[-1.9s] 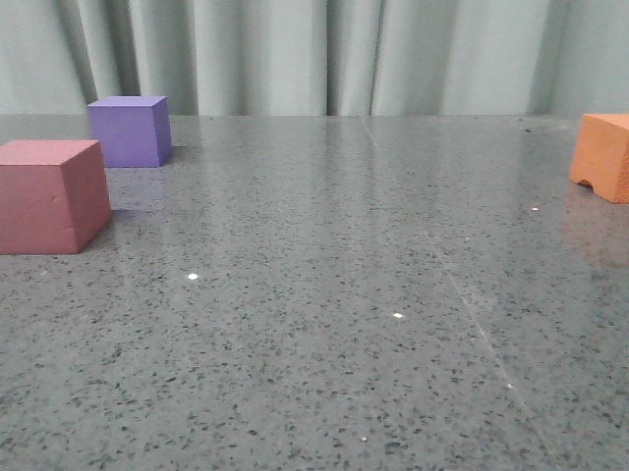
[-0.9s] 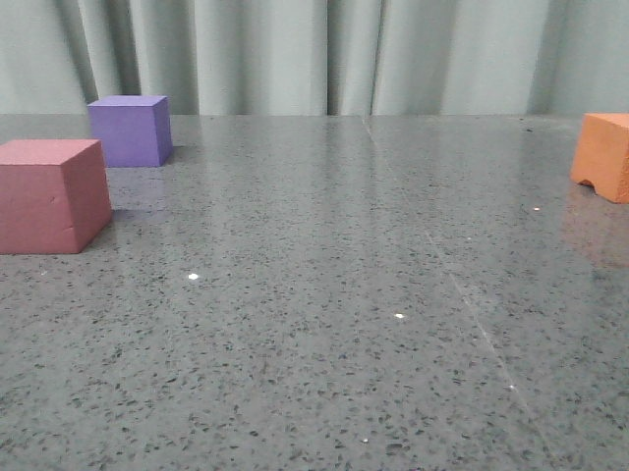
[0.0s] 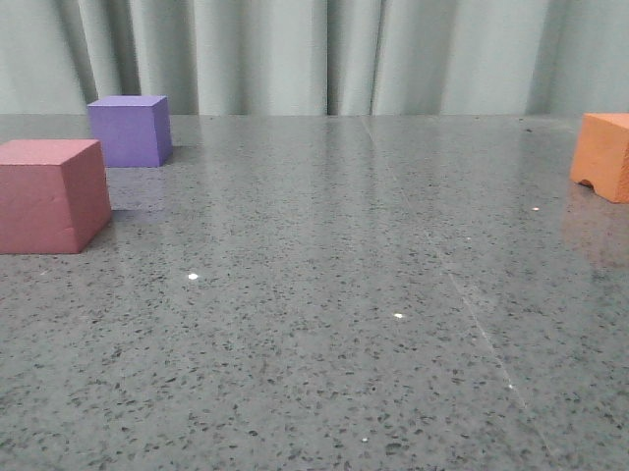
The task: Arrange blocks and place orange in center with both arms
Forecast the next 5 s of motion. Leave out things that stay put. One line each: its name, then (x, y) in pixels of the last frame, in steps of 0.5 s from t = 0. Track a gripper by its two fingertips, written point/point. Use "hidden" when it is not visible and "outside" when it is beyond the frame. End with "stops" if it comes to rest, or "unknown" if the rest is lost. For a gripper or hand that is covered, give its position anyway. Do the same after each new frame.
orange block: (619, 157) (619, 157) (619, 157) (619, 157) (619, 157) (619, 157) (620, 157) (569, 100) (446, 77) (336, 110) (306, 134)
right gripper: outside outside outside outside (616, 56)/(627, 56) (599, 107)/(627, 107) (595, 148)/(627, 146) (531, 105)/(593, 102) (400, 81)/(482, 78) (293, 113)/(372, 109) (264, 137)/(345, 134)

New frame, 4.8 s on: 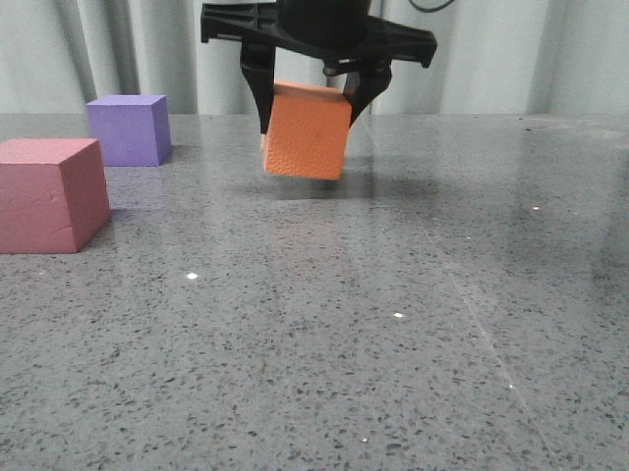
orange block: (306, 131) (308, 139) (306, 146) (304, 153) (303, 158) stops

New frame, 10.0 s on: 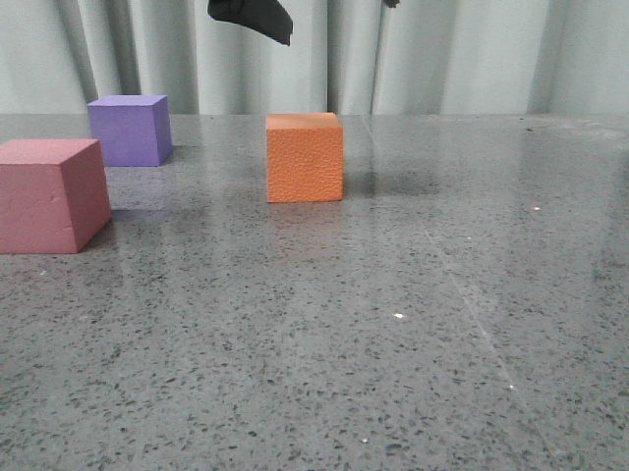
orange block: (303, 158) (303, 158) (303, 158) (300, 155) (267, 119) (150, 26) (90, 84) (87, 123) (105, 153) stops
left gripper: (289, 45)/(392, 7) (264, 61)/(365, 41) (258, 110)/(358, 97) (254, 146)/(347, 141) (258, 132)/(329, 135) outside (55, 70)/(130, 73) (52, 110)/(125, 114) (70, 140)/(142, 144) (57, 124)/(154, 117) outside

